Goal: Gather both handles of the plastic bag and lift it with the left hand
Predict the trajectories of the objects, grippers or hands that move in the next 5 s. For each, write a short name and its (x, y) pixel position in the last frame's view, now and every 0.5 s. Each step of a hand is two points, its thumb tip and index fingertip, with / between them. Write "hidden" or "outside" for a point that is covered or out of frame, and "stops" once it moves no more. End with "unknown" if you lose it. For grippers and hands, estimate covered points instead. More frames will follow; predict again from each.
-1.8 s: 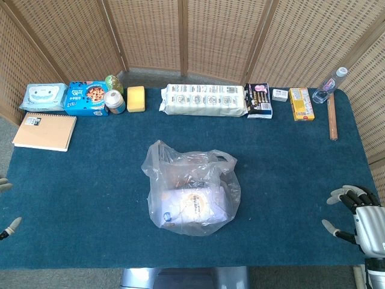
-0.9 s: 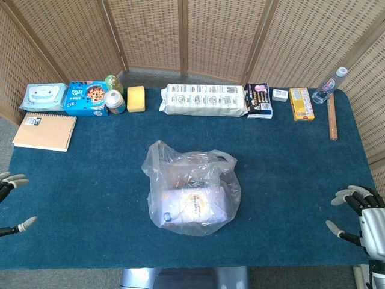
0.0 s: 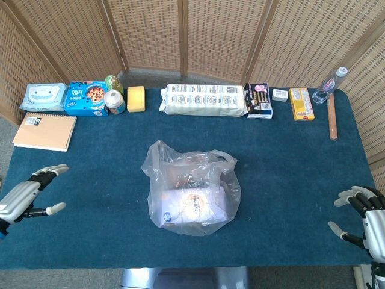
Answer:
left robot hand: (65, 204)/(69, 168) (91, 197)/(97, 164) (125, 188)/(131, 160) (151, 181)/(156, 155) (170, 172)/(173, 148) (170, 151)/(177, 138) (159, 131)/(175, 127) (136, 121)/(163, 123) (132, 123)/(158, 128) (143, 119)/(172, 128) (129, 120)/(155, 132)
right robot hand: (329, 222)/(334, 204) (332, 222)/(338, 204) (336, 222)/(342, 204) (342, 222)/(349, 204) (343, 222)/(350, 204) (346, 222)/(354, 204) (347, 223)/(356, 205) (346, 223)/(355, 205) (346, 223)/(355, 205) (351, 223)/(360, 205) (348, 223)/(357, 205)

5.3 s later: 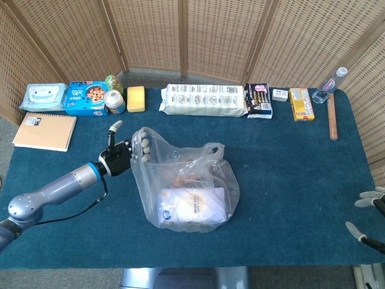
translucent plastic bag of groceries: (186, 184) (188, 189) (193, 191) (191, 190) (188, 187) (186, 183) (187, 181) (189, 179) (191, 179) stops
left robot hand: (121, 122)/(144, 134) (131, 135)/(156, 145) (143, 128)/(172, 141) (139, 125)/(160, 139) (132, 122)/(141, 140) (123, 119)/(128, 141) (132, 132)/(130, 148) (138, 132)/(133, 146) (144, 134)/(139, 149) (145, 139)/(140, 153) (146, 143)/(140, 157)
right robot hand: (346, 223)/(355, 205) (347, 223)/(356, 205) (350, 223)/(360, 205) (350, 223)/(359, 205) (348, 222)/(357, 204) (347, 222)/(356, 204) (337, 216)/(345, 196) (325, 202)/(330, 181) (314, 192)/(317, 166) (306, 185)/(308, 161) (288, 185)/(288, 160)

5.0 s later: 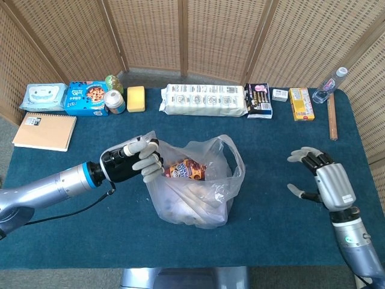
left robot hand: (146, 143)/(140, 157) (151, 144)/(145, 157) (154, 144)/(147, 158) (158, 144)/(151, 158) (158, 143)/(151, 157) (154, 142)/(147, 156) (154, 141)/(146, 155) (152, 140)/(146, 154) (152, 138)/(146, 152) (153, 137)/(146, 151) (152, 134)/(145, 148)
right robot hand: (288, 185)/(288, 160) (268, 185)/(265, 160) (253, 187)/(248, 161) (241, 188)/(238, 166) (234, 185)/(239, 173) (239, 179)/(254, 178) (243, 180)/(252, 175) (244, 190)/(234, 170) (235, 190)/(223, 169) (236, 186)/(224, 164) (230, 189)/(223, 176)

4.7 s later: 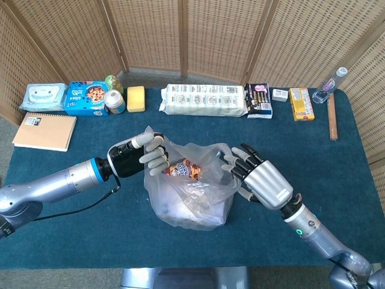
left robot hand: (153, 136)/(146, 151) (151, 132)/(145, 147) (151, 133)/(144, 147) (153, 138)/(146, 151) (152, 142)/(145, 156) (148, 141)/(142, 155) (148, 139)/(142, 152) (150, 139)/(144, 152) (152, 141)/(146, 153) (156, 143)/(152, 154) (159, 146)/(163, 154)
right robot hand: (236, 188)/(222, 167) (226, 190)/(224, 181) (221, 190)/(228, 187) (222, 185)/(229, 179) (226, 174)/(229, 154) (231, 164)/(238, 127) (236, 159)/(251, 117) (235, 160)/(257, 109) (230, 162)/(252, 104) (229, 160)/(251, 100) (229, 158)/(252, 96)

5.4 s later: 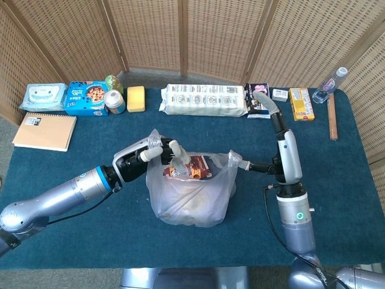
left robot hand: (162, 149)/(177, 154) (156, 133)/(186, 153) (163, 133)/(196, 156) (178, 139)/(208, 160) (186, 142)/(215, 161) (190, 142)/(219, 160) (200, 148)/(225, 161) (202, 147)/(231, 159) (194, 137)/(234, 155) (183, 127)/(226, 151) (166, 113)/(207, 135)
right robot hand: (230, 155)/(254, 93) (227, 154)/(251, 91) (225, 151)/(249, 88) (221, 152)/(243, 87) (216, 153)/(237, 89) (213, 154)/(233, 90) (212, 154)/(231, 90) (212, 151)/(231, 88) (216, 149)/(234, 89) (227, 146)/(245, 90) (249, 141)/(272, 89)

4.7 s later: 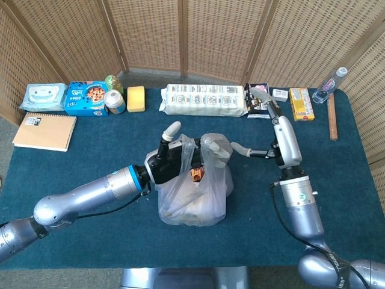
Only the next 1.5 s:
translucent plastic bag of groceries: (195, 182) (192, 175) (190, 172) (192, 169)
left robot hand: (179, 123)/(220, 150) (161, 108)/(201, 130) (164, 107)/(189, 127) (182, 120)/(182, 132)
right robot hand: (232, 144)/(250, 90) (260, 142)/(283, 92) (281, 151)/(297, 114) (289, 161)/(295, 135)

